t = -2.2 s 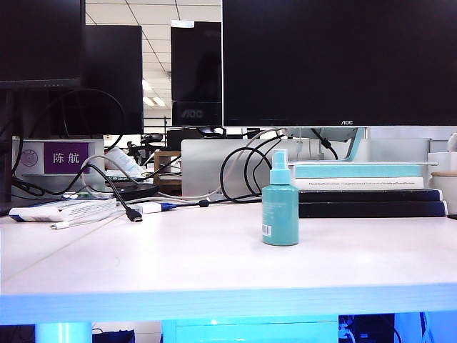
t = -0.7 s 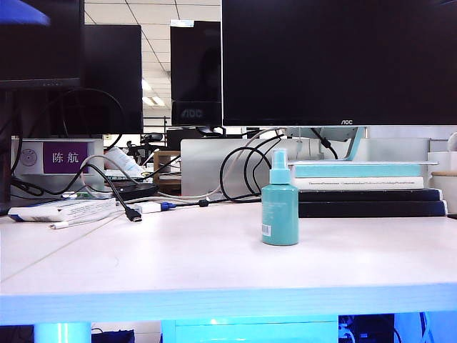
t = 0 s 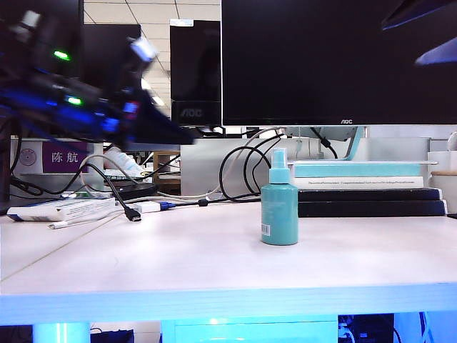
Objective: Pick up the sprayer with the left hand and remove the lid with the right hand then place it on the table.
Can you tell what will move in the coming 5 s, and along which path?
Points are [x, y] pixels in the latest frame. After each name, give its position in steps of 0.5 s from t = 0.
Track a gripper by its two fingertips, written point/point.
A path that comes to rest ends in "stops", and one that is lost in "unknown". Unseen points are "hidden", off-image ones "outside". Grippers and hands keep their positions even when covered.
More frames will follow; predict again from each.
teal spray bottle: [280, 204] [282, 204] [288, 200] [306, 167] [349, 93] [362, 87] [366, 99] [359, 115] [323, 147] [256, 191] [244, 188]
clear plastic lid: [280, 159] [282, 158] [288, 154] [302, 121] [341, 43] [352, 37] [358, 52] [363, 58] [367, 65] [360, 151] [354, 201]
robot's left gripper: [181, 146]/[195, 141] [266, 191]/[277, 187] [294, 212]/[312, 212] [320, 162]/[326, 145] [385, 89]/[377, 52] [396, 81]/[390, 44] [407, 95]/[408, 60] [393, 108]/[397, 75] [332, 160]/[345, 142] [268, 204]/[279, 200] [256, 181]/[268, 184]
robot's right gripper: [385, 23]/[417, 60] [375, 41]/[401, 83] [375, 45]/[402, 87] [361, 38]/[382, 89] [343, 25]/[359, 83] [347, 32]/[351, 61] [348, 46]/[351, 57] [350, 42]/[353, 51] [362, 51]/[368, 58] [342, 162]/[349, 166] [342, 198]/[349, 201]

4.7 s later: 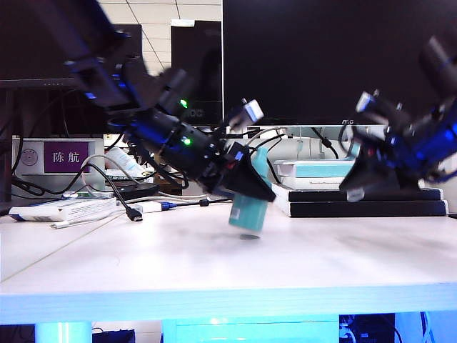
teal spray bottle: [251, 195] [237, 181] [229, 192] [227, 199] stops
clear plastic lid: [355, 192] [353, 210] [355, 216] [348, 220] [332, 213] [311, 218] [304, 227] stops
robot's left gripper: [265, 198]/[276, 197] [247, 178]/[261, 181] [236, 195]/[252, 195] [235, 199]/[251, 199] [225, 182]/[260, 182] [202, 97]/[240, 92] outside outside outside outside outside
robot's right gripper: [342, 187]/[349, 190] [341, 212]/[349, 214] [340, 210]/[347, 213] [341, 223]/[348, 226] [319, 206]/[361, 223] [324, 100]/[363, 118] outside/[416, 7] outside outside outside outside

